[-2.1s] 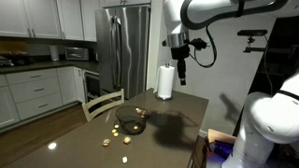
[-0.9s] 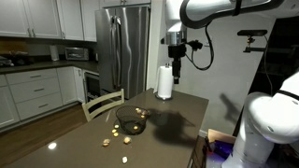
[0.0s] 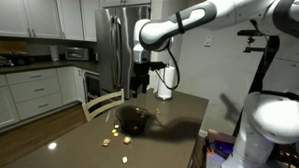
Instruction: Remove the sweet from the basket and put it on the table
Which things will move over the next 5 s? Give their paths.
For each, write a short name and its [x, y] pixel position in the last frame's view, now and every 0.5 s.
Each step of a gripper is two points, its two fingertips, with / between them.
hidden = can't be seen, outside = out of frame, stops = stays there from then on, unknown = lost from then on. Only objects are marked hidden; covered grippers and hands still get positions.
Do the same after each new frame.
gripper: [145, 93]/[136, 98] [136, 95]/[124, 98] [134, 98]/[121, 99] [129, 108]/[114, 106] [126, 107]/[111, 104] [126, 107]/[112, 103] [129, 110]/[117, 105] [141, 114]/[130, 110] [147, 113]/[134, 110] [142, 112]/[129, 111] [141, 117]/[128, 115]

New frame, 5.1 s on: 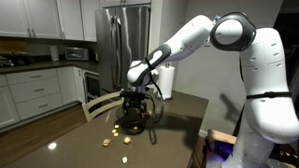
small orange wrapped sweet: [135, 128] [135, 128] [135, 128] [135, 128] [135, 128] [135, 128] [135, 126] [134, 119] [133, 112] [126, 111] [118, 120]
gripper: [141, 118]/[128, 116] [141, 124]/[128, 122] [141, 129]/[128, 126] [140, 130]/[130, 128] [139, 129]/[132, 128] [137, 128]/[135, 128] [136, 127]/[135, 127] [134, 121]/[133, 121] [134, 112]/[133, 112] [127, 111]/[126, 111] [119, 118]/[117, 118]

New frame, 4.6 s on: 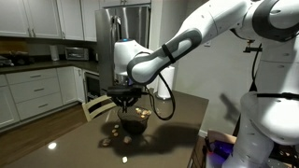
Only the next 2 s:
small orange wrapped sweet: [125, 111] [116, 122] [111, 139] [106, 155] [103, 162]
gripper: [126, 112]/[124, 112] [117, 121]/[116, 121] [111, 140]/[109, 141] [109, 153]/[106, 155] [111, 149]/[98, 157]

